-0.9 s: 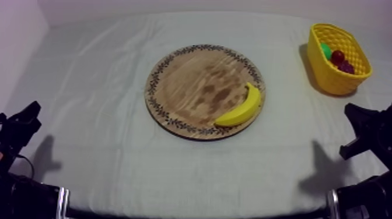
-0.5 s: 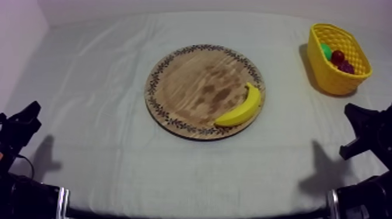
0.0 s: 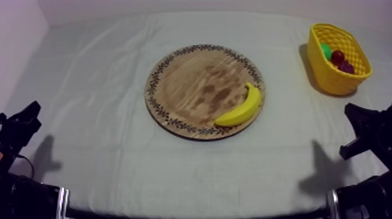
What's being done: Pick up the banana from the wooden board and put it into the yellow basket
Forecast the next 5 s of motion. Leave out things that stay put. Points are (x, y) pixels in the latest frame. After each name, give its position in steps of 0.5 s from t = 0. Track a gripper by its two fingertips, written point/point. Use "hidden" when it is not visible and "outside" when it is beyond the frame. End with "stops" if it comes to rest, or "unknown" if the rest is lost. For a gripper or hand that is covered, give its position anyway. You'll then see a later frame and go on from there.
yellow banana: (243, 110) (243, 110) (243, 110) (243, 110) (243, 110) (243, 110) (243, 110) (243, 110) (243, 110) (243, 111) (261, 75)
robot's right gripper: (352, 113)/(352, 113) (352, 113)/(352, 113) (355, 107)/(356, 107) (379, 60)/(379, 59) (336, 28)/(336, 28) (289, 69)/(290, 59) (275, 106)/(275, 61) (269, 123)/(264, 83) (259, 132)/(256, 95) (254, 127)/(252, 104) (258, 98)/(257, 83)

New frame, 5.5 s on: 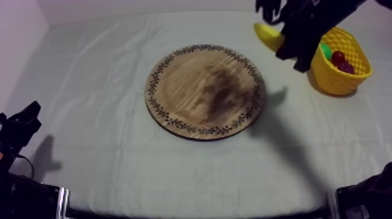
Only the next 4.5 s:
yellow banana: (280, 39) (305, 30) (329, 21) (338, 32) (335, 56) (334, 65) stops
robot's right gripper: (285, 60)/(290, 45) (298, 18)/(309, 10) (320, 8)/(331, 4) (338, 19)/(356, 14) (339, 9)/(363, 4) outside (368, 40)/(373, 39) (356, 108)/(358, 107) (354, 121)/(354, 121) (358, 113)/(359, 113)

